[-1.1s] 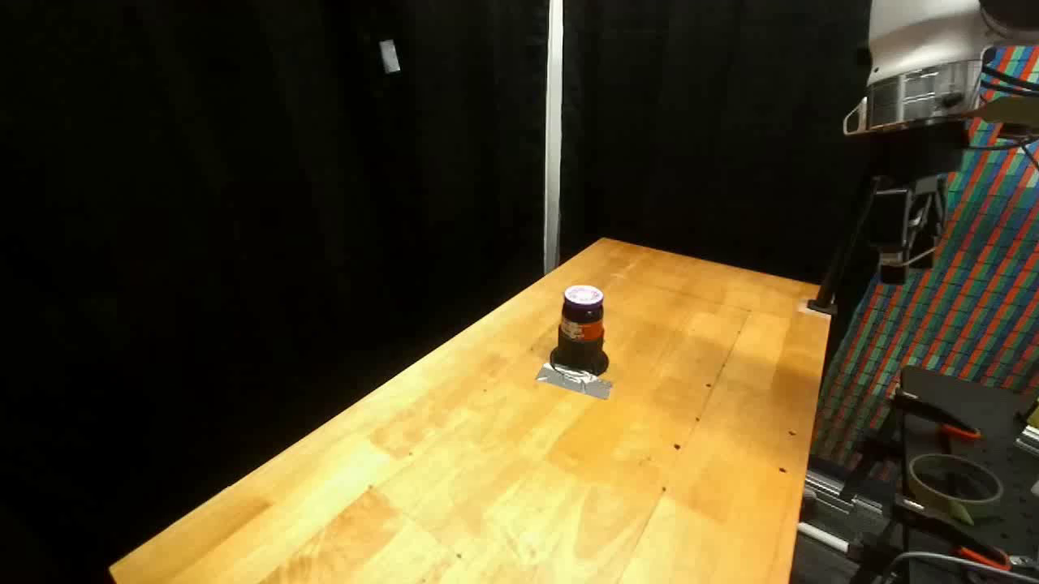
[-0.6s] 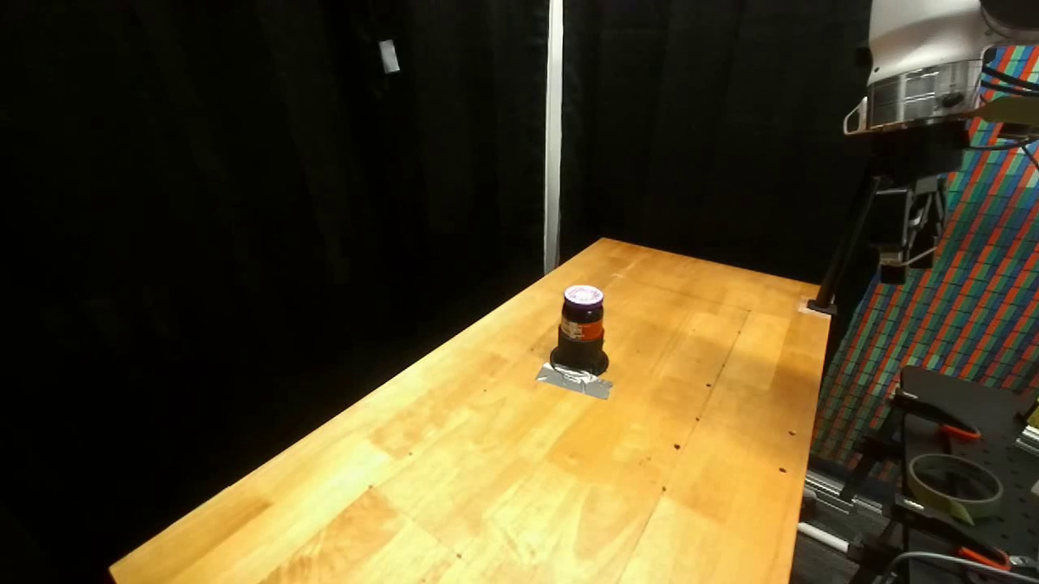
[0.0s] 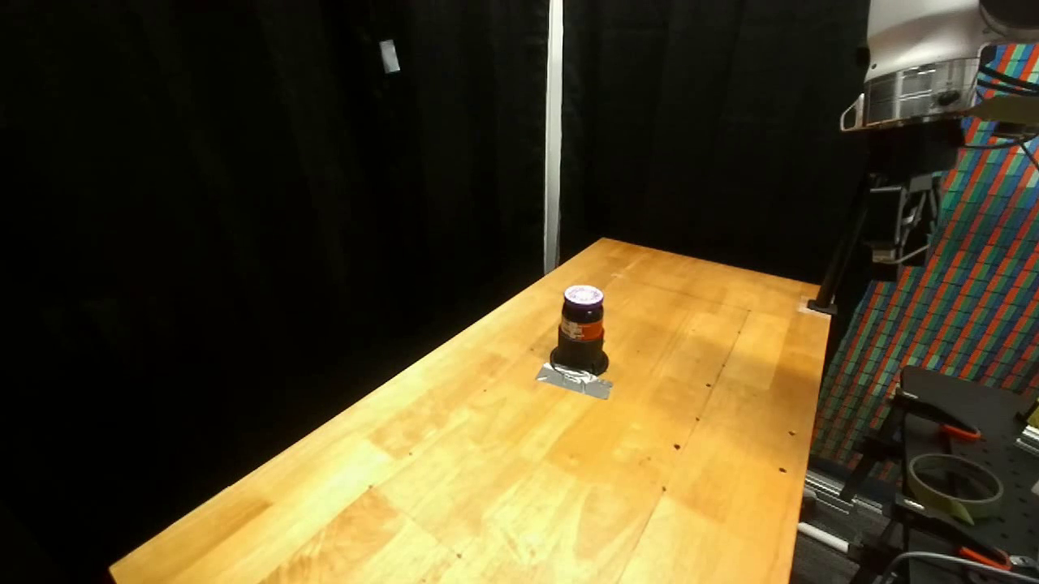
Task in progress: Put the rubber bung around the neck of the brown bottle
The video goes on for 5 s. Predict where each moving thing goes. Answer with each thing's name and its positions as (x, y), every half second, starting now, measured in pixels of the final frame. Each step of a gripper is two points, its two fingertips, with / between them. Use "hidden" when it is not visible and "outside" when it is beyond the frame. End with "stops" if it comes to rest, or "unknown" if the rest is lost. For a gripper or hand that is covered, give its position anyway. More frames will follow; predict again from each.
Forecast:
thin rubber band: (888, 258) (751, 253) (623, 251) (603, 264) (582, 277) (573, 290) (578, 300) (585, 306) (593, 312) (599, 318) (601, 321)
gripper: (913, 265)/(887, 281) (765, 235)/(728, 249) (643, 253)/(603, 270) (588, 280)/(549, 295) (590, 287)/(552, 304) (593, 293)/(555, 309) (598, 303)/(561, 320) (608, 305)/(570, 321) (622, 313)/(587, 330) (635, 327)/(608, 340) (636, 338)/(630, 341)

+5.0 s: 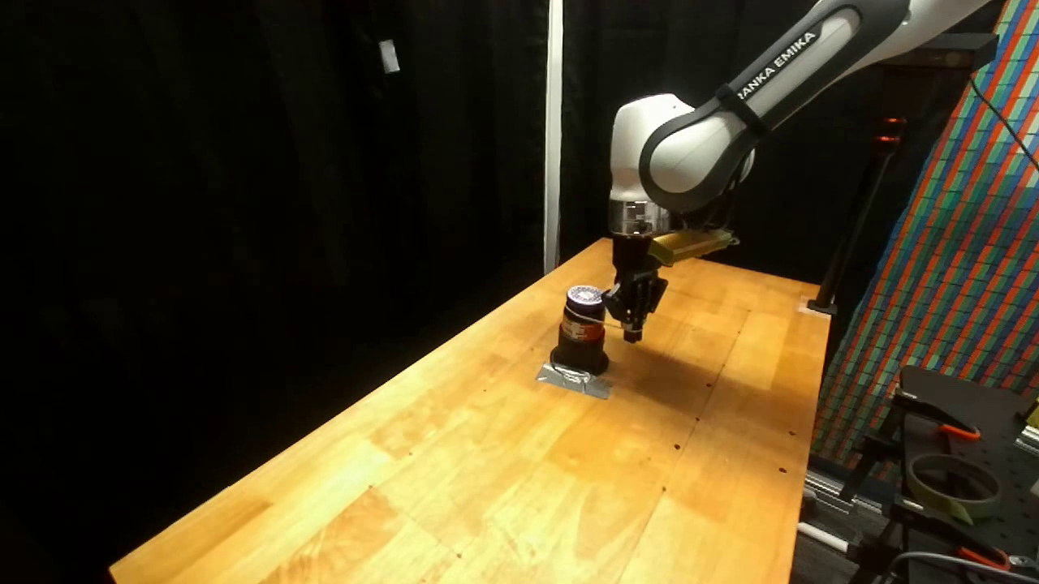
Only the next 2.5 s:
gripper: (636, 338)/(630, 341) (630, 332)/(626, 333) (618, 325)/(614, 325) (616, 310)/(612, 309) (620, 301)/(616, 300) (620, 289)/(617, 286)

